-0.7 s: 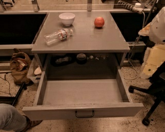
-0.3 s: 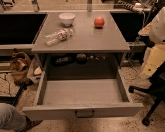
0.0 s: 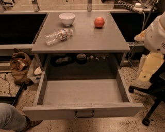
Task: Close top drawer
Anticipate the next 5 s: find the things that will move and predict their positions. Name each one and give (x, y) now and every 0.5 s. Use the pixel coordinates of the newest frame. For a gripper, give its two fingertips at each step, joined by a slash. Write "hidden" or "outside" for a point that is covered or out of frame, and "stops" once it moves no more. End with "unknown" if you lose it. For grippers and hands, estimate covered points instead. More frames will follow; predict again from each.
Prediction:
robot gripper with yellow fingers: (135, 39)/(140, 83) (125, 56)/(131, 99) (121, 66)/(128, 108) (122, 71)/(130, 113) (125, 81)/(135, 124) (126, 91)/(138, 131) (121, 95)/(136, 131) (117, 99)/(133, 131) (114, 104)/(134, 131) (112, 109)/(135, 131) (110, 113)/(130, 131)

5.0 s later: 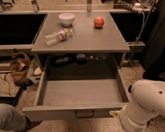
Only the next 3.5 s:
gray top drawer with black handle: (82, 86) (82, 83) (82, 80) (82, 77) (82, 75) (82, 73) (82, 68) (81, 64)
robot gripper with yellow fingers: (110, 113)/(130, 131) (110, 108)/(128, 131) (111, 103)/(126, 131) (111, 99)/(124, 131) (109, 95)/(121, 126) (106, 92)/(118, 122) (101, 84)/(112, 114) (97, 77)/(106, 107)

